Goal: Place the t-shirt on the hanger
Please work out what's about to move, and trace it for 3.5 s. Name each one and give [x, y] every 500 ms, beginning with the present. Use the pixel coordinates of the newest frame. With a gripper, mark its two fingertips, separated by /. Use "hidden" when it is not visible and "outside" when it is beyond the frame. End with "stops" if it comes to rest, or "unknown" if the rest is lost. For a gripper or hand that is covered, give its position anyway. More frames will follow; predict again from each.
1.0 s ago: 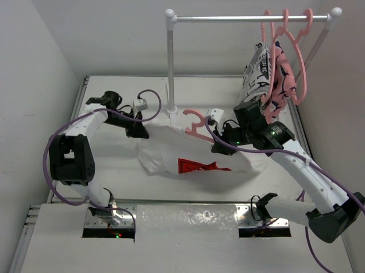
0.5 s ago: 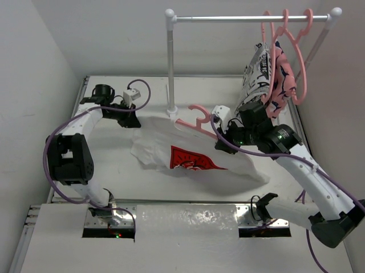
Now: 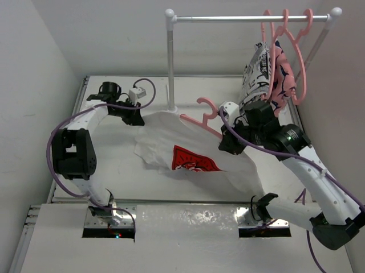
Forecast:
white t-shirt with red logo: [197, 151] [209, 141] [228, 127] [227, 103] [234, 94] stops
pink plastic hanger: [208, 123] [227, 103] [244, 70] [256, 43] [257, 37] [257, 43] [257, 47] [257, 46]
robot's left gripper: [144, 123]/[144, 124] [152, 114]/[161, 125] [145, 101]/[157, 115] [138, 108]/[151, 123] [137, 119]/[149, 133] [136, 120]/[149, 134] [136, 123]/[148, 137] [120, 138]/[136, 151]
robot's right gripper: [220, 146]/[220, 146] [234, 129]/[234, 129] [249, 101]/[250, 101] [252, 72]/[253, 72] [250, 63]/[251, 63] [242, 73]/[258, 74] [246, 100]/[270, 98] [237, 175]/[257, 178]

